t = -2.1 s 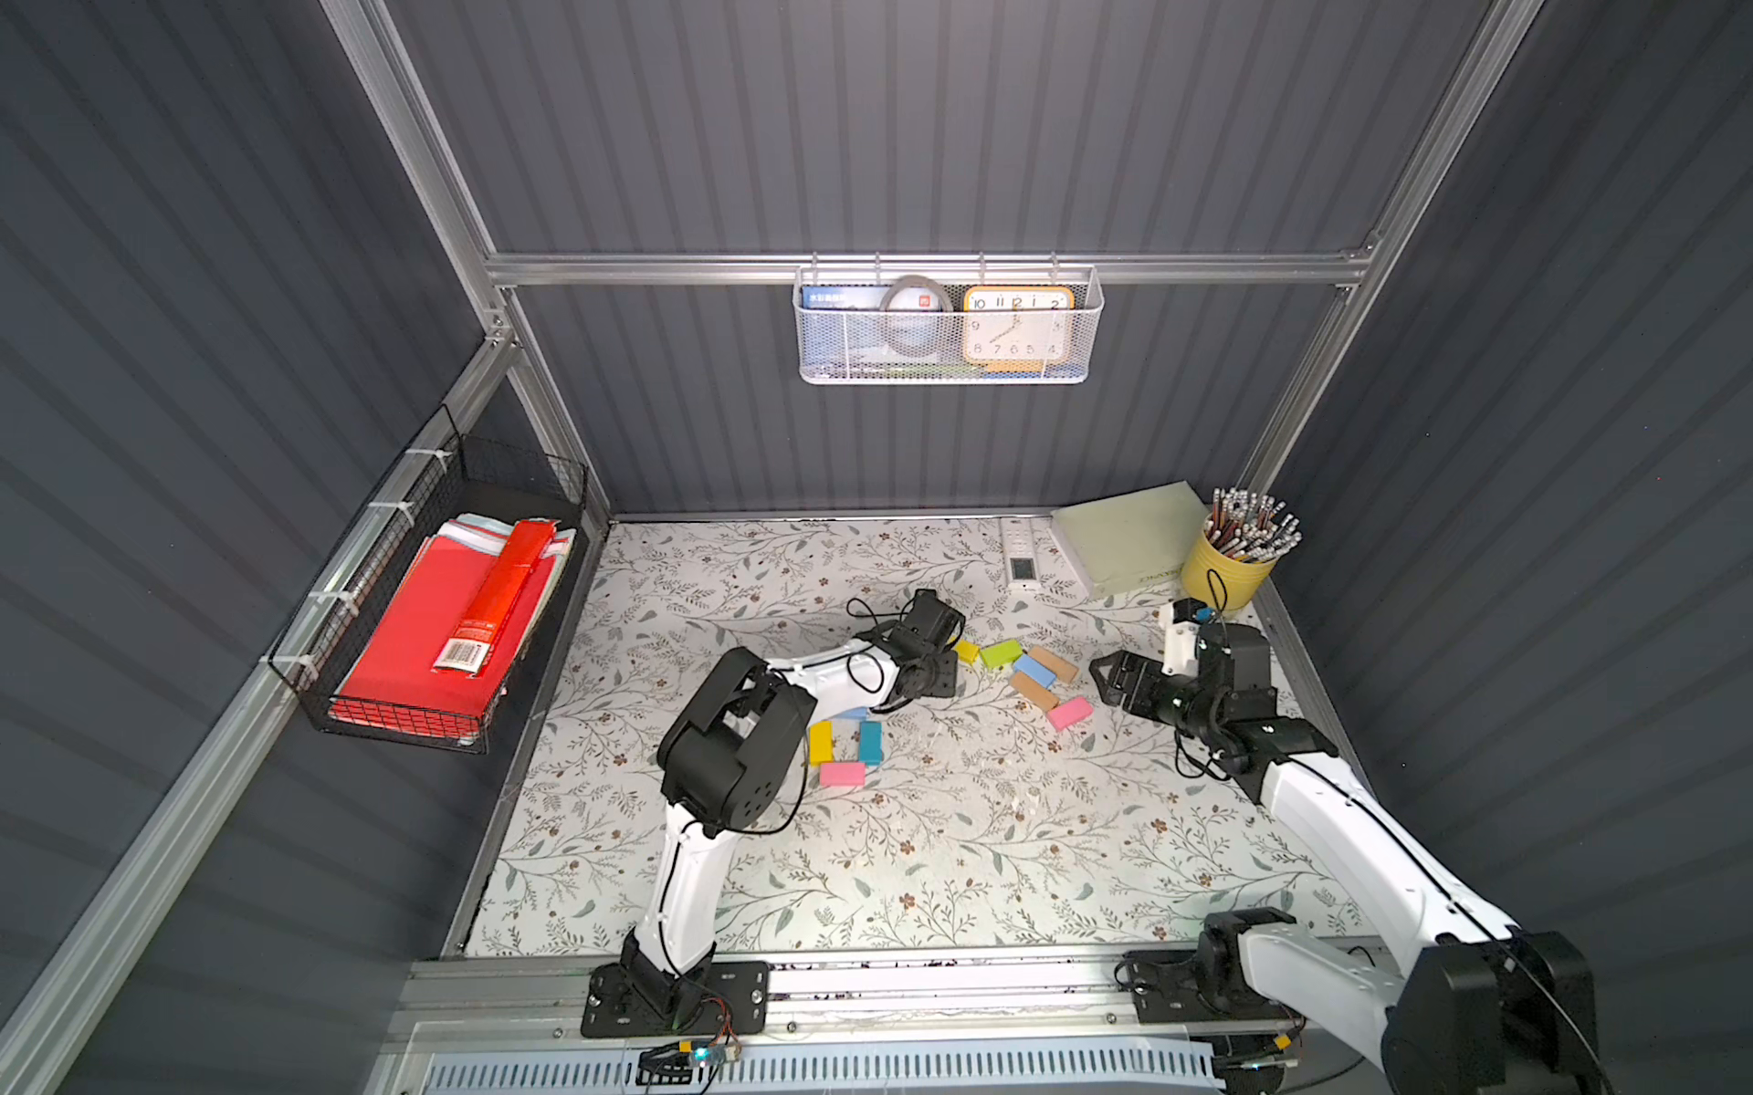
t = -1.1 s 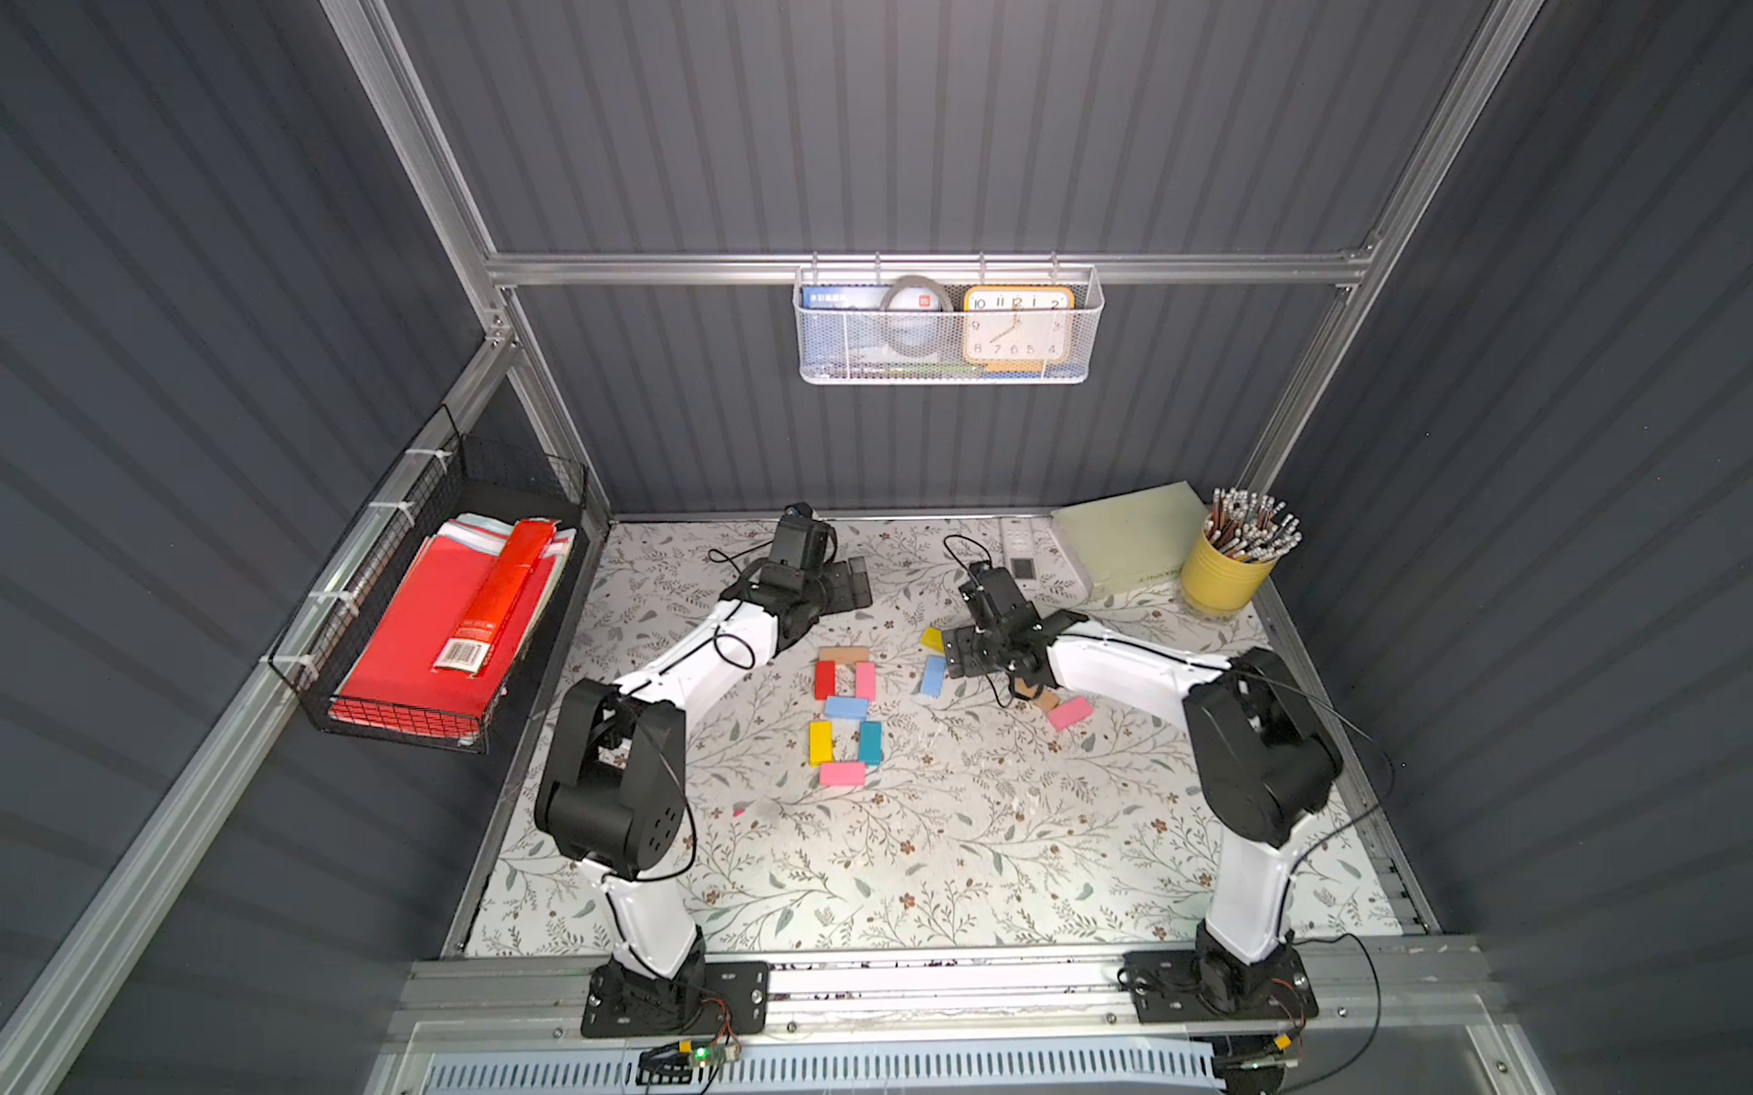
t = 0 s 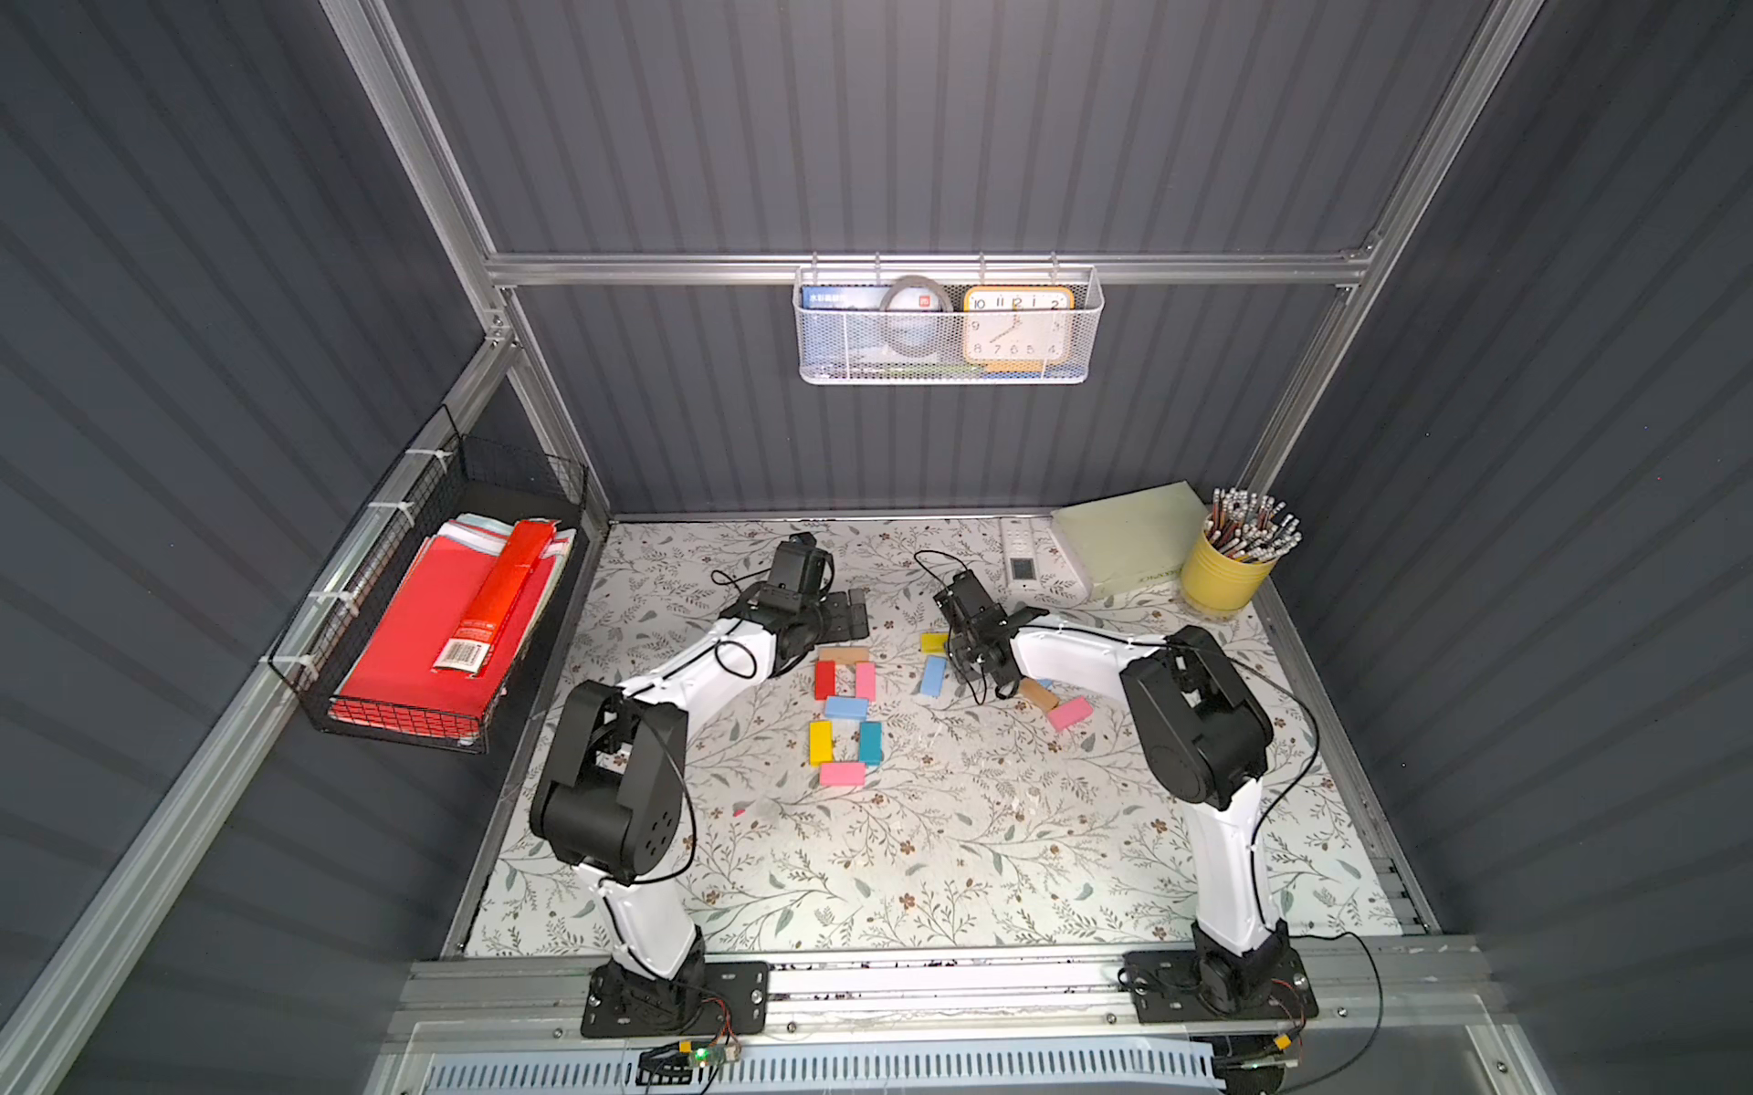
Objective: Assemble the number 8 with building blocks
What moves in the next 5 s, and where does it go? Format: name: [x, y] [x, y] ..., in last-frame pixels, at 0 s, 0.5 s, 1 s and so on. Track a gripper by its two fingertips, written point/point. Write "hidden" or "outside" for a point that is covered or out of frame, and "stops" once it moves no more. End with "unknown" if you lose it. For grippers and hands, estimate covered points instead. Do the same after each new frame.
robot's left gripper: [806, 619]/[864, 611] [871, 623]/[923, 626] [908, 652]/[950, 657] [919, 667]/[955, 672] [919, 673]/[949, 676] [925, 674]/[945, 675] [922, 672]/[951, 671] [918, 666]/[961, 662] [843, 580]/[896, 567] [811, 589]/[866, 584] [803, 600]/[858, 599]
robot's right gripper: [967, 655]/[1018, 634] [988, 632]/[1045, 626] [1021, 648]/[1079, 648] [1022, 657]/[1079, 657] [1024, 665]/[1082, 665] [1024, 662]/[1082, 662] [1025, 667]/[1083, 666] [1026, 661]/[1082, 663] [1002, 624]/[1053, 611] [997, 659]/[1022, 618] [996, 661]/[1011, 616]

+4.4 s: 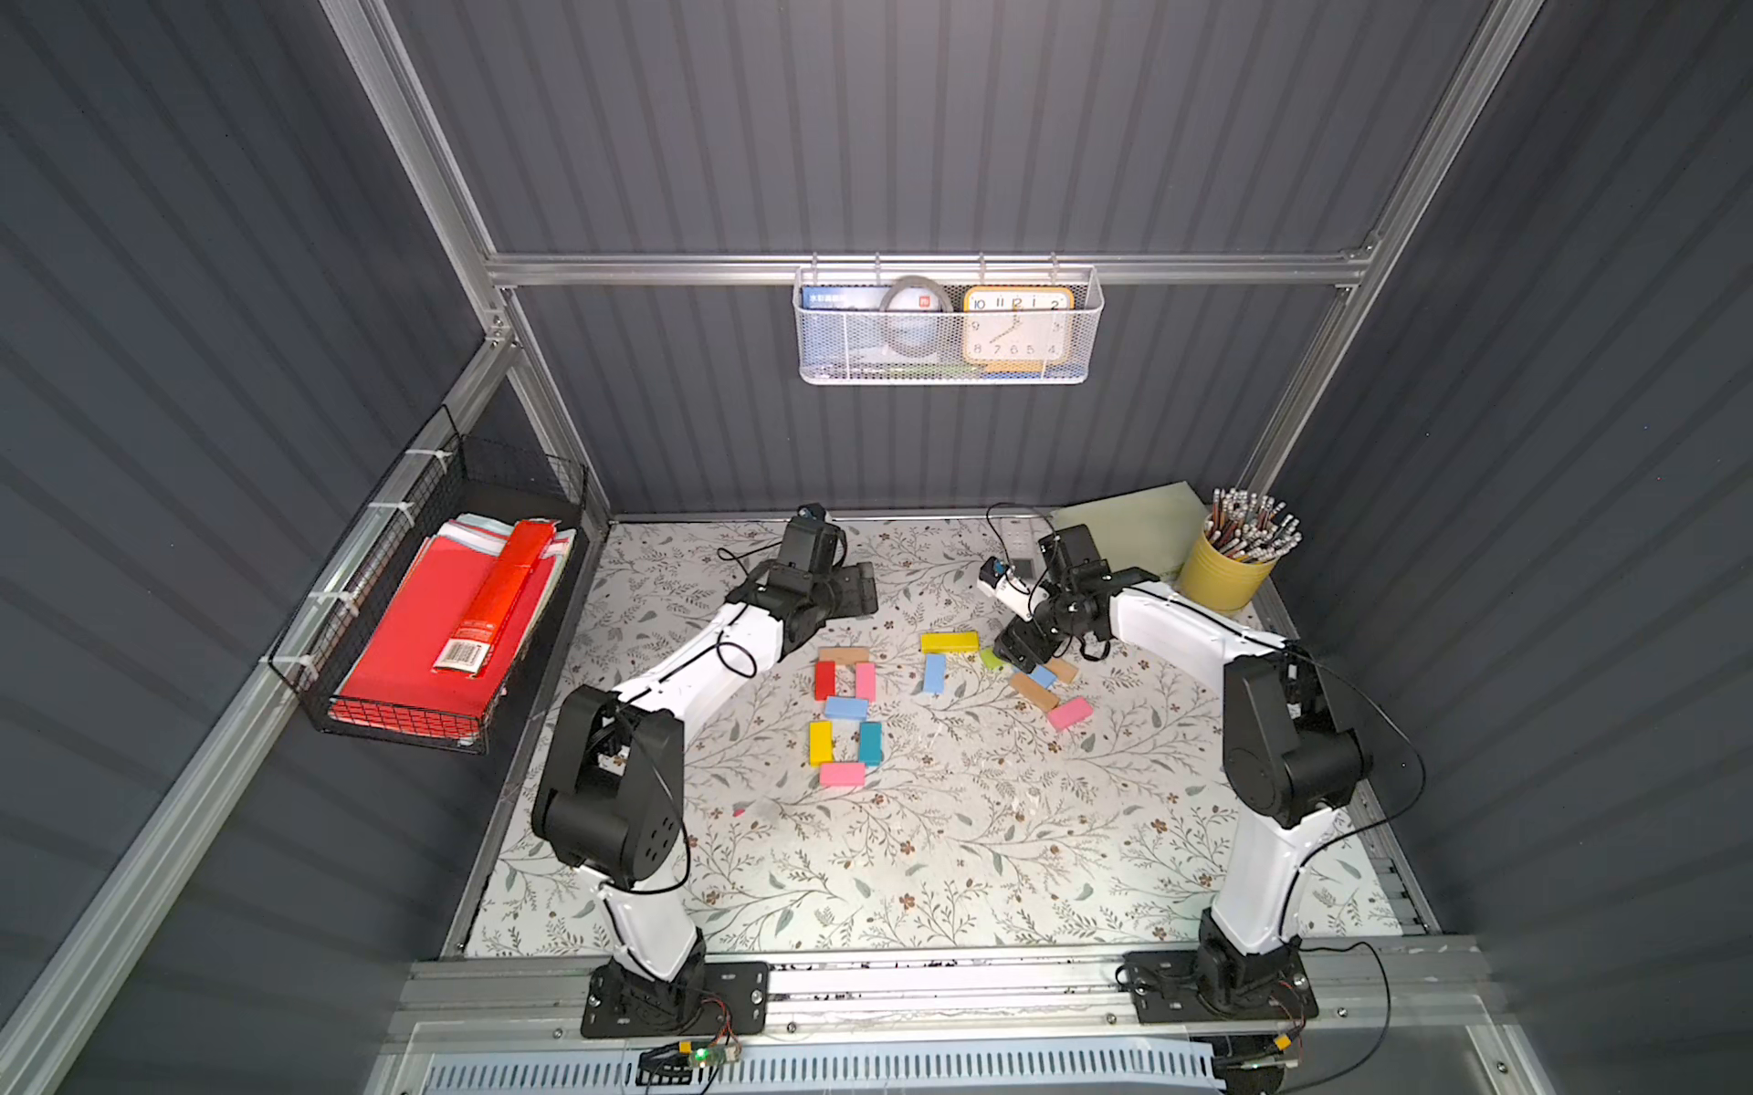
light blue block: [1035, 671] [1035, 671] [1035, 671] [1035, 671] hidden [1074, 687] [1074, 687] hidden [1074, 687] stops
robot's right gripper: [995, 654]/[1025, 617] [996, 656]/[1013, 612] [991, 667]/[1004, 622] [993, 672]/[1003, 637] [1011, 683]/[1018, 666] [1022, 653]/[1037, 642] [980, 679]/[1000, 679] [971, 682]/[991, 684] [969, 677]/[989, 678] stops

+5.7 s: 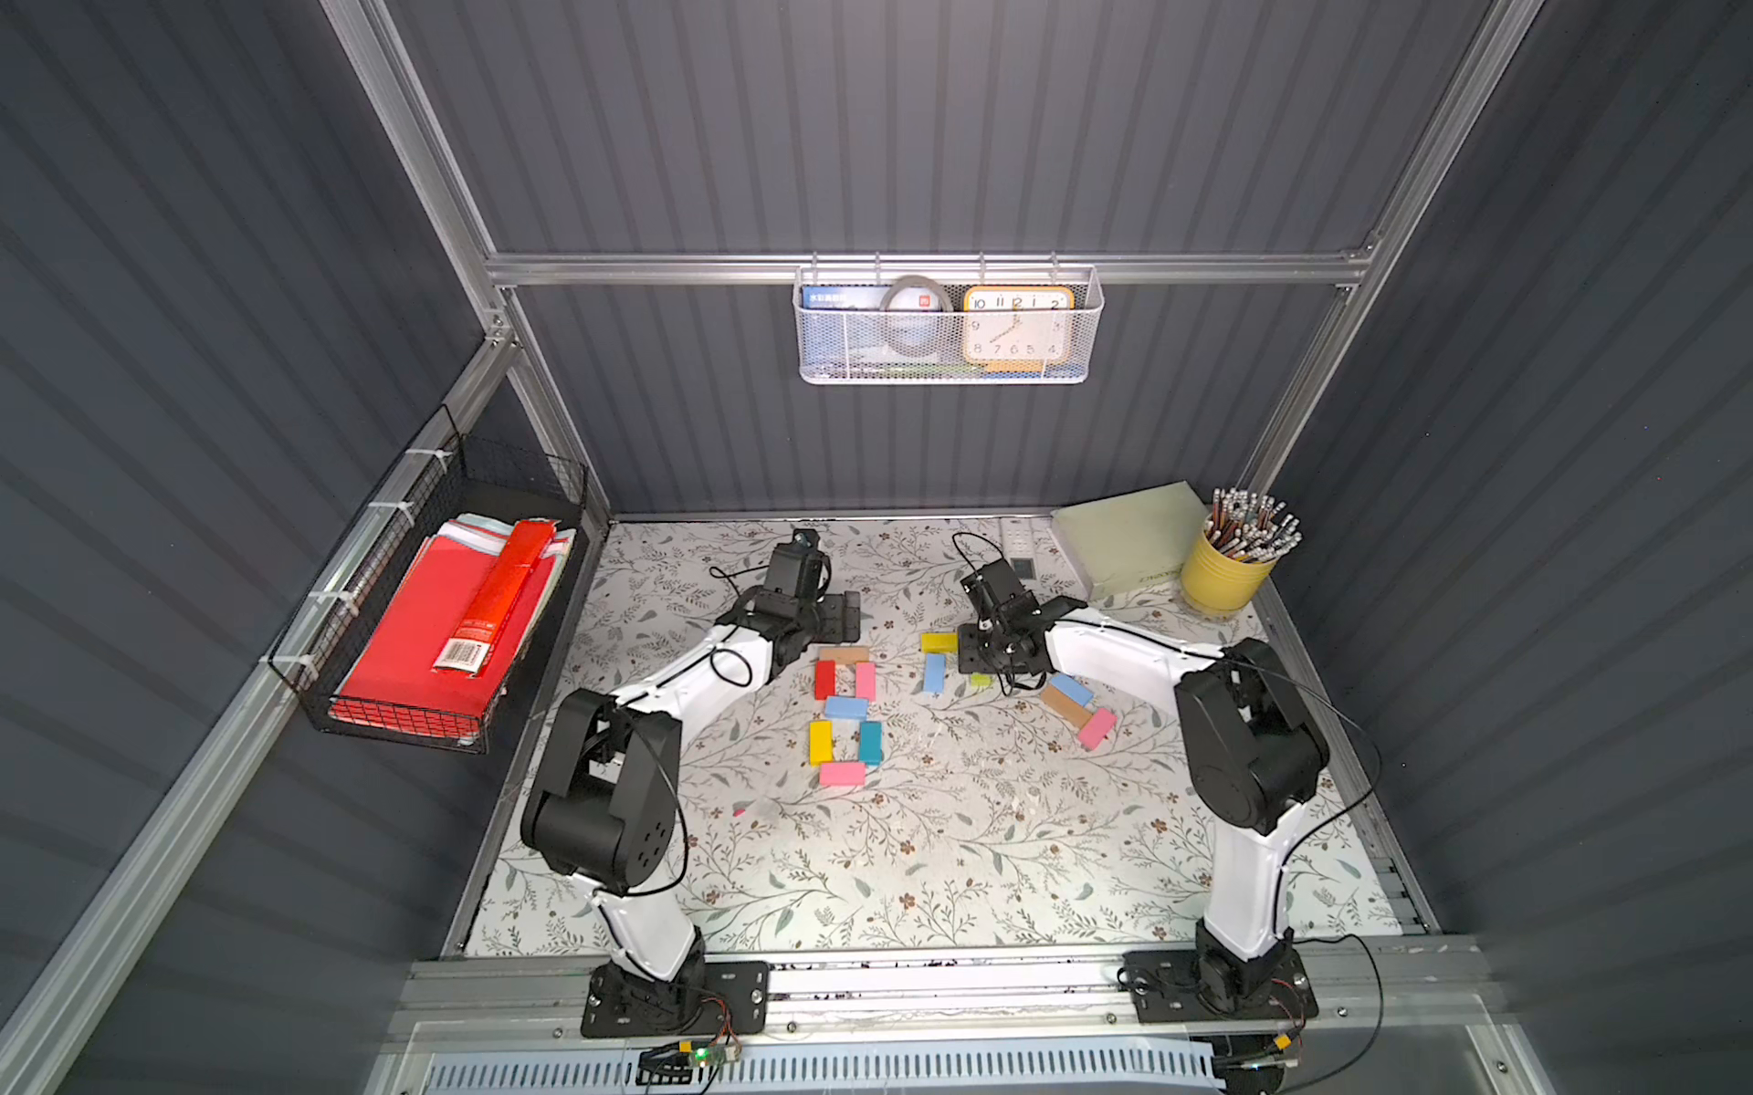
robot's right gripper: [960, 654]/[993, 654] [916, 669]/[950, 668] [917, 678]/[947, 678] [922, 678]/[945, 677] [914, 673]/[946, 672] [979, 587]/[1015, 590] [961, 645]/[995, 645] [915, 629]/[961, 626] stops

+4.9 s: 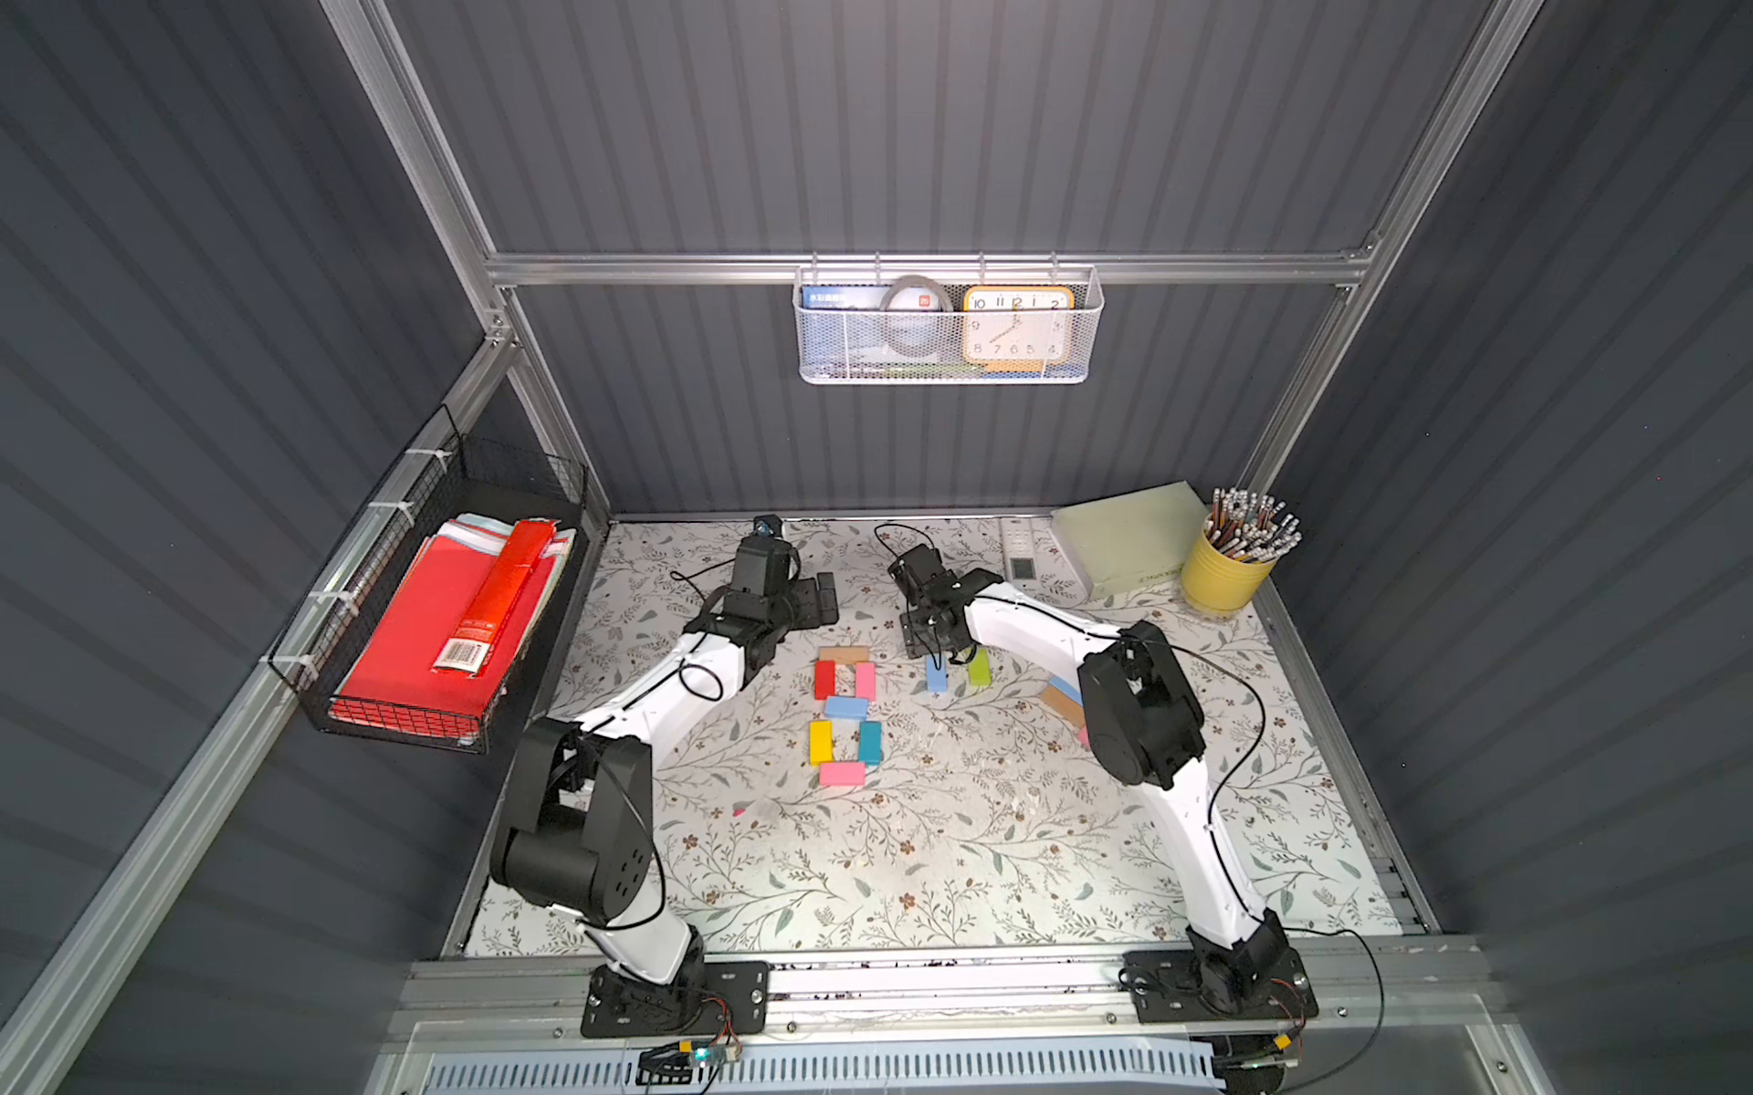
brown wooden block: [1063, 706] [1063, 706] [1063, 706] [1063, 706] hidden hidden hidden [1003, 731] [1003, 731] [1019, 725] [1029, 727]
robot's right gripper: [919, 638]/[967, 628] [921, 642]/[969, 630] [916, 615]/[966, 605] [995, 603]/[1046, 605] [1038, 701]/[1081, 693] [1044, 711]/[1084, 701] [1053, 714]/[1074, 708] [1005, 716]/[1015, 715] [990, 724]/[1016, 724] [1013, 712]/[1042, 710] [1023, 717]/[1033, 717]

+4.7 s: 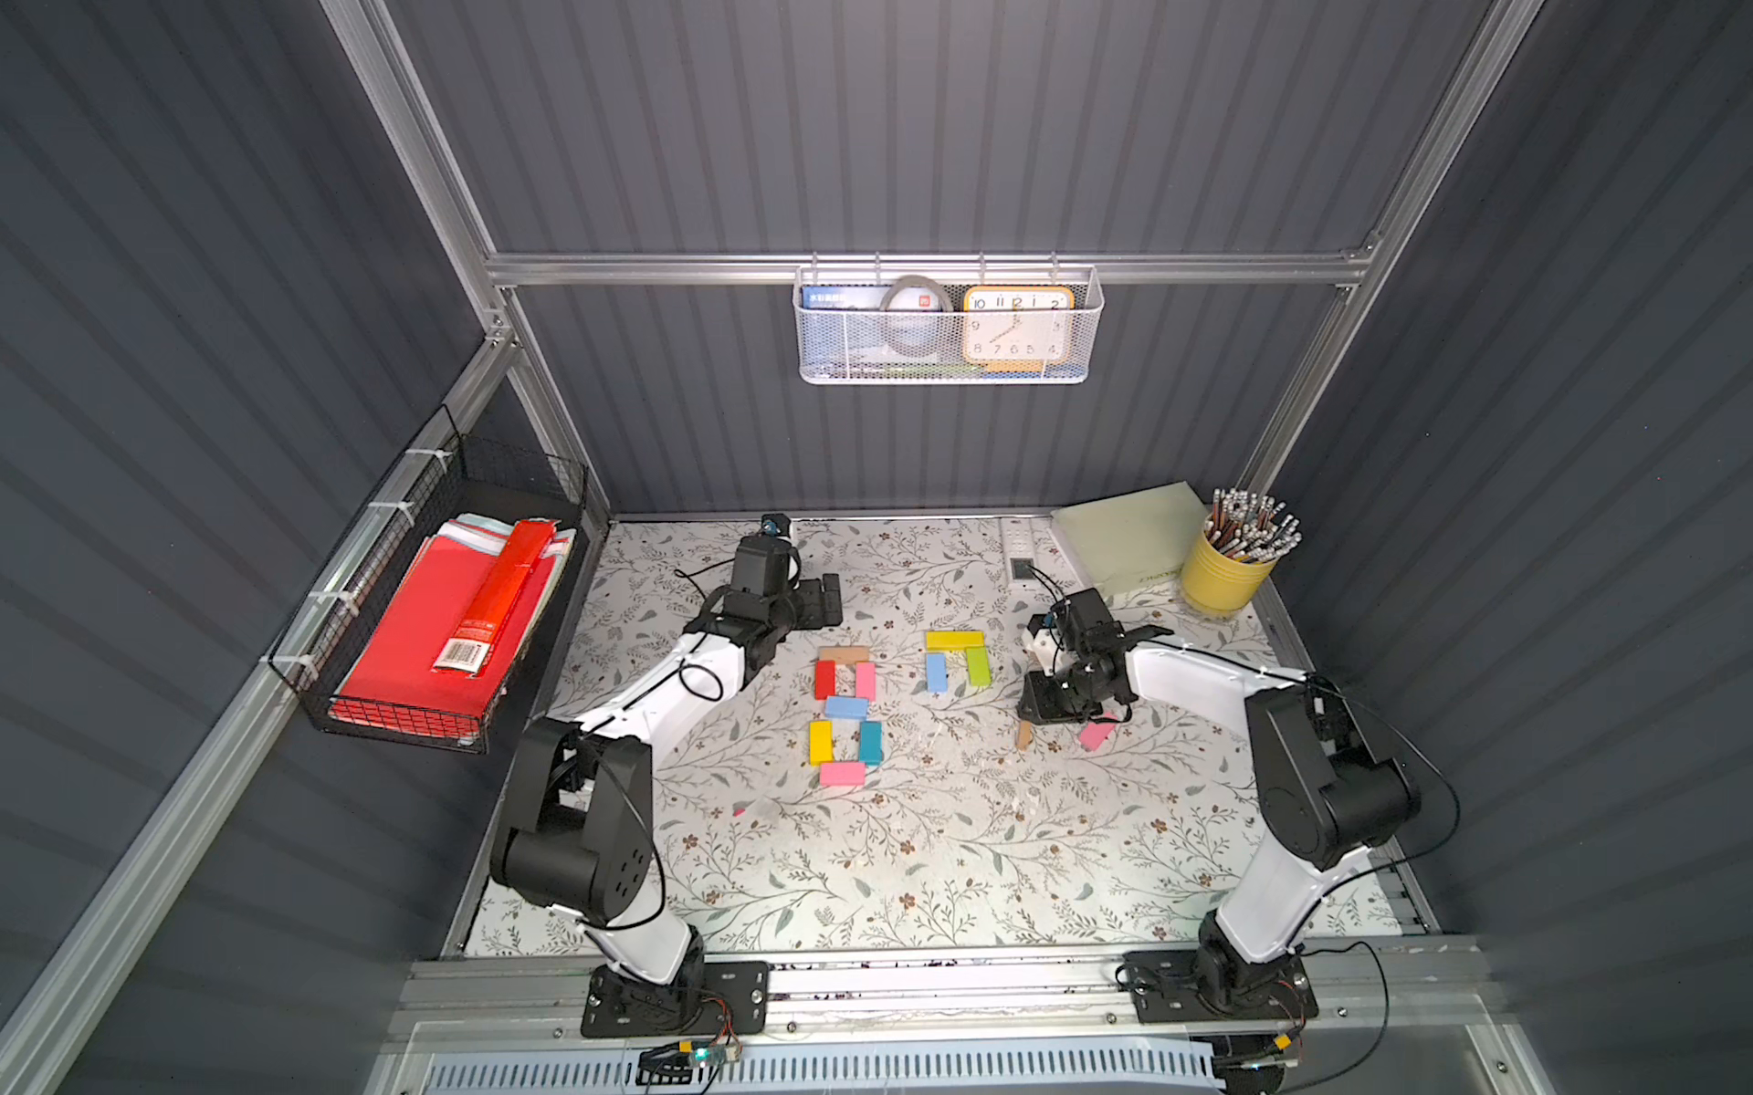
robot's right gripper: [1021, 715]/[1036, 714] [1026, 718]/[1035, 719] [1036, 720]/[1051, 724] [1040, 717]/[1047, 720] [1008, 719]/[1014, 723] [1017, 706]/[1036, 711] [990, 667]/[1028, 671] [997, 713]/[1033, 714] [1000, 724]/[1017, 724] [961, 710]/[975, 701] [962, 707]/[967, 690]

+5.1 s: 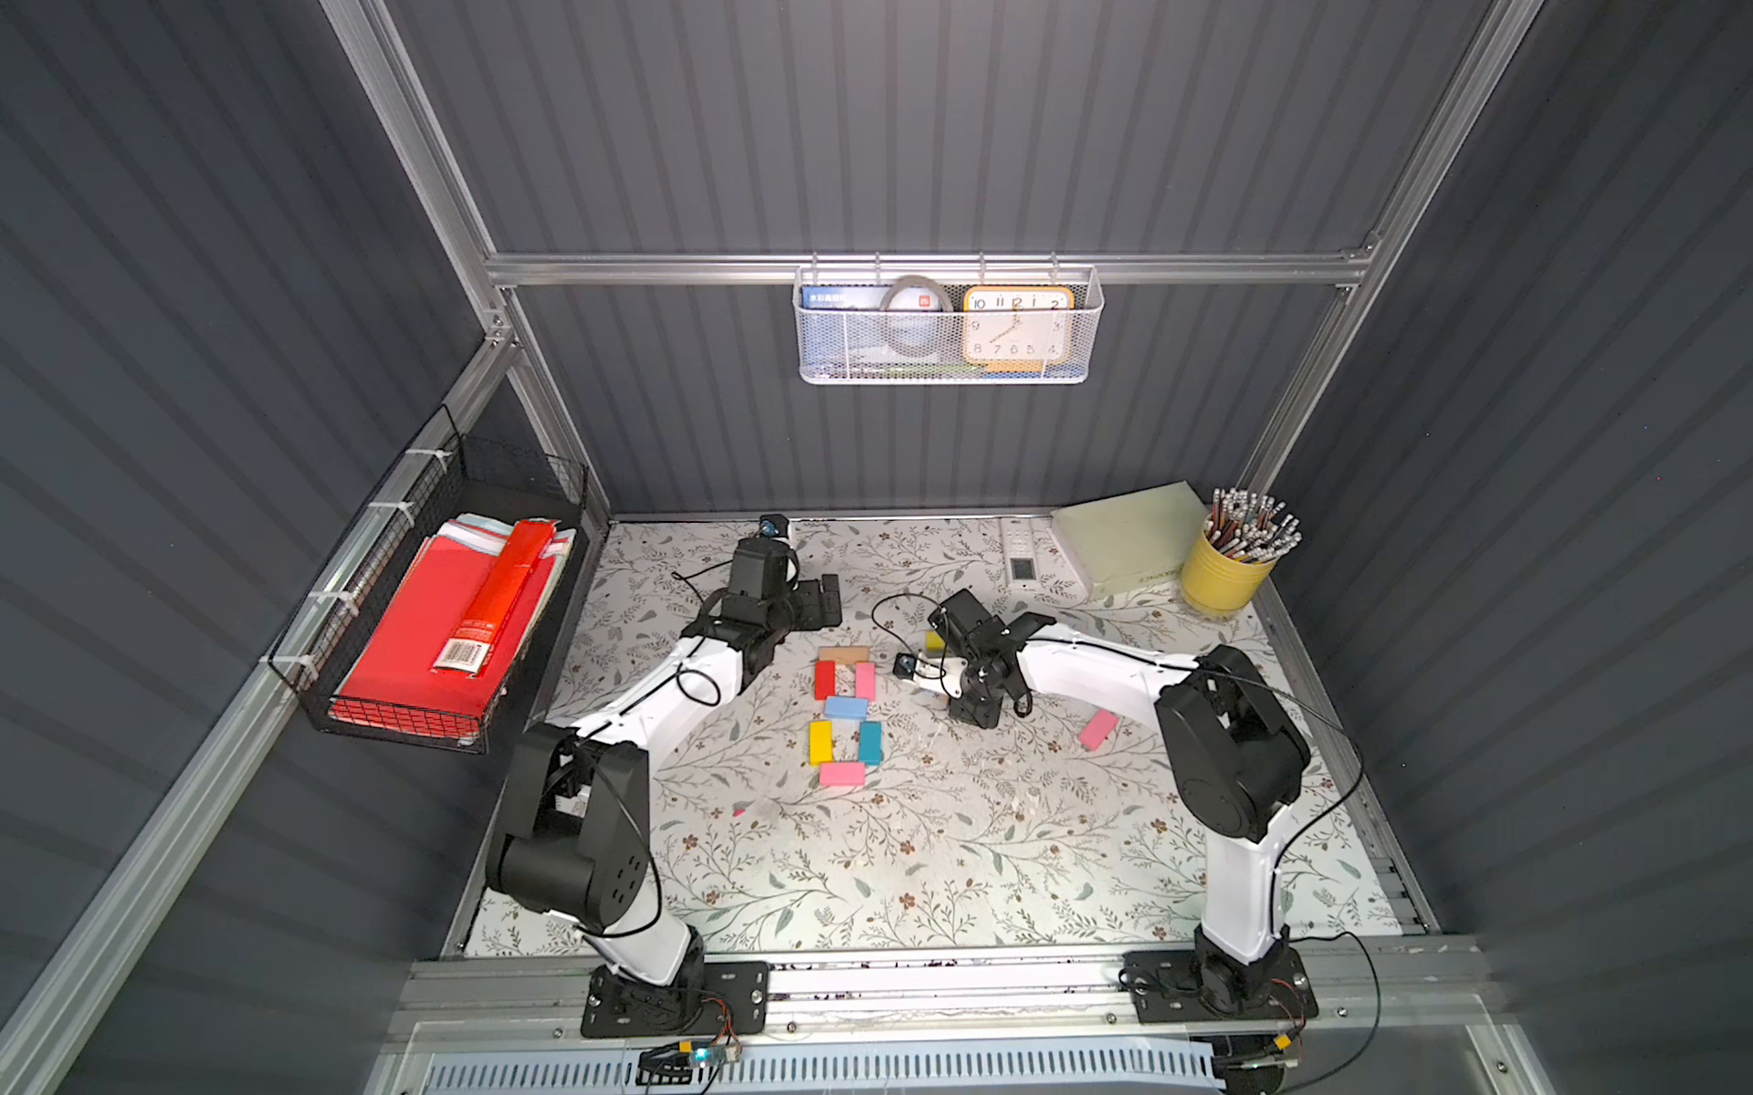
robot's left gripper: [775, 589]/[837, 587] [774, 589]/[836, 586] [774, 589]/[836, 586] [774, 589]/[836, 587] [774, 589]/[836, 587] [774, 589]/[836, 587] [775, 590]/[837, 587] [777, 584]/[839, 582] [841, 589]/[901, 601] stops
robot's right gripper: [962, 708]/[966, 691] [955, 709]/[955, 691] [957, 712]/[957, 677] [963, 709]/[961, 673] [965, 704]/[963, 669] [967, 700]/[965, 663] [953, 611]/[997, 551] [1021, 619]/[1076, 598] [1063, 679]/[1113, 665] [1063, 695]/[1103, 681] [1059, 692]/[1088, 679]

